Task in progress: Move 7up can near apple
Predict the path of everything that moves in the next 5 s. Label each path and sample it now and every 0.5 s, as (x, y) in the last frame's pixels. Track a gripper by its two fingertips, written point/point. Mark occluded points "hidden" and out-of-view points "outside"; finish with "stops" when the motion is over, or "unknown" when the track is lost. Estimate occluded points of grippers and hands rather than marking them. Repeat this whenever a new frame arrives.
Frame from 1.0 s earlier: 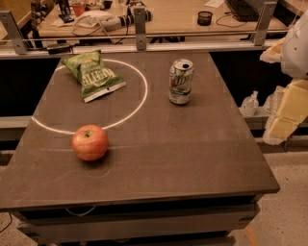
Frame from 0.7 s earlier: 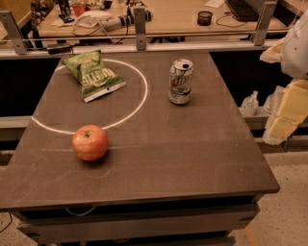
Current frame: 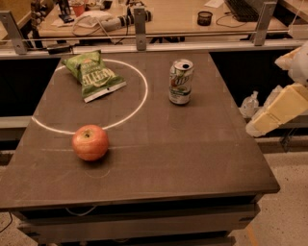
robot gripper: (250, 131)/(276, 62) (237, 131)/(275, 73) (223, 123)/(268, 70) (217, 117)/(263, 70) (210, 111)/(258, 71) (207, 110)/(256, 72) (197, 107)/(246, 75) (184, 105)/(230, 75) (174, 101)/(218, 73) (167, 95)/(203, 71) (166, 85)/(181, 73)

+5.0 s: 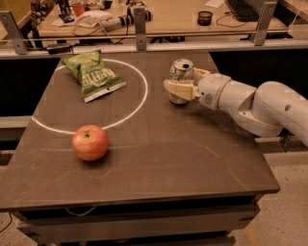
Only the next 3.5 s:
7up can: (181, 82) (179, 80) (167, 79) (155, 87) (150, 90) (137, 99) (126, 112) (118, 121)
robot gripper: (166, 85)/(181, 73) (164, 82)/(178, 71) (153, 82)/(167, 70) (140, 91)/(153, 78) (134, 94)/(146, 80) (122, 105)/(133, 89) (110, 119)/(121, 99) (103, 131)/(114, 107)

